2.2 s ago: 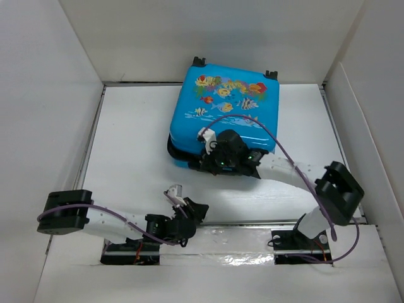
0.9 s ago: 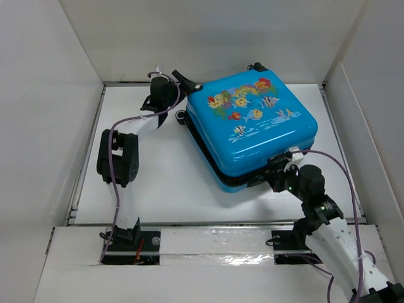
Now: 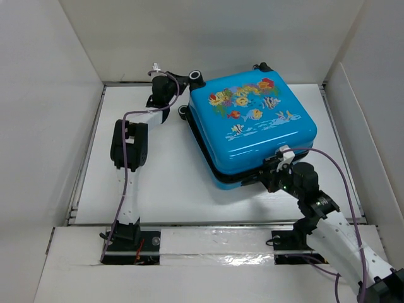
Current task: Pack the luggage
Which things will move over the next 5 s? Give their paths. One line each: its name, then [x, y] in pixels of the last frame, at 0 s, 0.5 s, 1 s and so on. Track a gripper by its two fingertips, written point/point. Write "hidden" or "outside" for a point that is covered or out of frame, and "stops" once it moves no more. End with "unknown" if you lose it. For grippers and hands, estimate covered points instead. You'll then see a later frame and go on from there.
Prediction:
blue suitcase with fish print: [249, 126] [248, 125] [248, 125] [248, 124] [250, 124] [236, 124] [214, 126] [214, 131] [214, 131] [212, 127] [215, 124]
robot's left gripper: [191, 79]/[192, 77] [177, 49]/[178, 48] [180, 88]/[195, 79] [196, 81]/[208, 71] [201, 75]/[205, 69] [186, 82]/[190, 75] [140, 95]/[143, 87] [140, 116]/[144, 108] [128, 126]/[137, 108] [165, 159]/[166, 158] [213, 177]/[214, 177]
robot's right gripper: [257, 176]/[257, 176] [256, 176]/[256, 176] [256, 175]/[256, 175] [254, 176]/[254, 176] [253, 175]/[253, 175] [252, 176]/[252, 176] [248, 162]/[248, 162] [253, 171]/[253, 171] [252, 169]/[252, 169] [252, 161]/[252, 161] [255, 158]/[255, 158]

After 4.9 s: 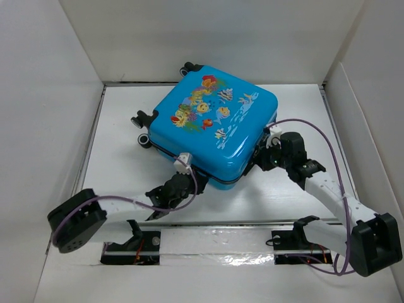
blue suitcase with fish print: [212, 126] [224, 119] [247, 119] [255, 118] [255, 118] [255, 118] [253, 119] [247, 117] [226, 125] [222, 130] [223, 131]
robot's left gripper: [206, 178]/[208, 178] [219, 178]/[220, 178] [218, 173]/[219, 173] [206, 144]/[216, 143] [184, 83]/[199, 73] [195, 85]/[207, 74] [195, 79]/[199, 73] [181, 87]/[184, 80] [166, 90]/[170, 83] [156, 96]/[163, 87] [161, 66]/[168, 62]
robot's right gripper: [253, 159]/[253, 159] [254, 164]/[254, 164] [255, 174]/[255, 174] [268, 168]/[268, 168] [265, 171]/[265, 171] [262, 172]/[262, 172] [264, 171]/[264, 171] [274, 167]/[274, 167] [246, 173]/[246, 173] [240, 179]/[240, 179] [241, 179]/[241, 179]

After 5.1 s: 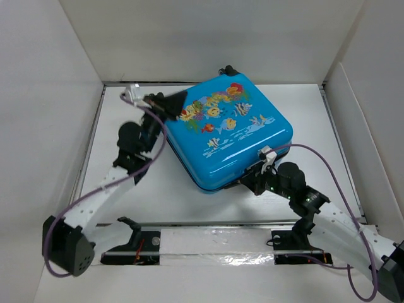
blue suitcase with fish print: [223, 131] [223, 131] [221, 129] [222, 128] [222, 126] [230, 125] [224, 120] [219, 114] [220, 113] stops
robot's left gripper: [183, 90]/[184, 89] [172, 156]/[173, 156] [198, 188]/[199, 188] [207, 188]/[208, 189] [216, 190]/[218, 191] [211, 179]/[213, 179] [205, 176]/[207, 176] [215, 169]/[216, 169] [177, 146]/[189, 145] [152, 95]/[165, 82] [161, 82]/[172, 69]
robot's right gripper: [241, 179]/[241, 179] [237, 183]/[243, 178] [233, 180]/[235, 179] [228, 184]/[233, 182] [234, 180]/[235, 179] [260, 171]/[260, 171] [242, 167]/[242, 167] [207, 182]/[207, 182] [214, 186]/[214, 186] [222, 177]/[229, 173] [229, 180]/[239, 174]

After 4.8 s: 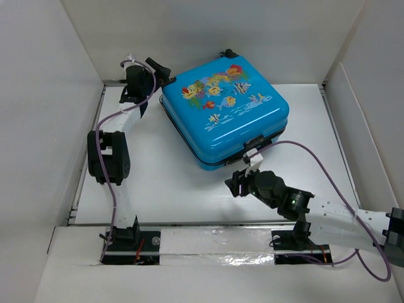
blue suitcase with fish print: [222, 112] [223, 111] [223, 113] [218, 117] [211, 122] [210, 122] [210, 122] [210, 122] [211, 121] [213, 119] [216, 117]
robot's left gripper: [158, 83]/[170, 71] [165, 78]/[172, 68] [164, 79]/[169, 72] [149, 98]/[154, 90] [138, 109]/[142, 101] [137, 108]/[142, 100] [137, 117]/[144, 104] [131, 118]/[132, 116] [205, 177]/[206, 177] [225, 174]/[227, 174] [208, 164]/[218, 164]
robot's right gripper: [225, 179]/[235, 174] [231, 178]/[242, 172] [226, 170]/[237, 164] [231, 170]/[231, 169] [246, 166]/[246, 166] [247, 169]/[252, 166] [246, 167]/[252, 164] [241, 168]/[246, 165] [242, 167]/[242, 167] [237, 178]/[237, 178] [234, 174]/[234, 174]

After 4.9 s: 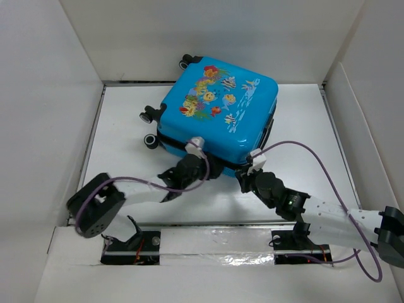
blue suitcase with fish print: [216, 117] [217, 118] [217, 118] [217, 118] [216, 121] [216, 124] [240, 129] [243, 129] [272, 124] [283, 129] [281, 132]
robot's left gripper: [215, 166]/[223, 167] [137, 121]/[149, 112] [144, 117]/[154, 105] [149, 114]/[156, 103] [153, 110]/[156, 100] [149, 127]/[153, 120] [182, 147]/[187, 142] [192, 158]/[198, 154] [236, 151]/[244, 148] [205, 139]/[220, 135] [189, 95]/[208, 103]
robot's right gripper: [234, 174]/[234, 174] [231, 176]/[231, 176] [231, 177]/[231, 177] [231, 177]/[231, 177] [231, 177]/[231, 177] [239, 178]/[239, 178] [218, 180]/[218, 180] [207, 189]/[207, 189] [240, 183]/[240, 183] [243, 187]/[243, 187] [240, 190]/[240, 190]

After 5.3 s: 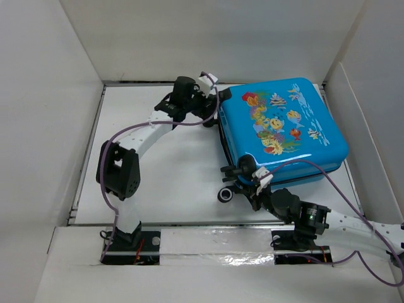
blue suitcase with fish print: [280, 133] [280, 133] [280, 133] [280, 134] [280, 133] [280, 135] [280, 135] [280, 135] [279, 134] [275, 133] [264, 132]
robot's left gripper: [197, 99]/[214, 112] [200, 93]/[215, 108] [206, 95]/[215, 107] [200, 99]/[212, 108] [161, 124]/[163, 123] [193, 98]/[214, 105] [205, 86]/[220, 100] [194, 102]/[204, 114] [207, 104]/[216, 114] [205, 110]/[214, 115] [207, 140]/[213, 144]
robot's right gripper: [240, 191]/[240, 191] [239, 191]/[239, 191] [240, 192]/[240, 192] [242, 193]/[242, 193] [239, 187]/[239, 187] [259, 185]/[259, 185] [251, 186]/[251, 186] [250, 185]/[251, 185] [251, 164]/[264, 154] [311, 88]/[332, 94] [265, 72]/[281, 70]

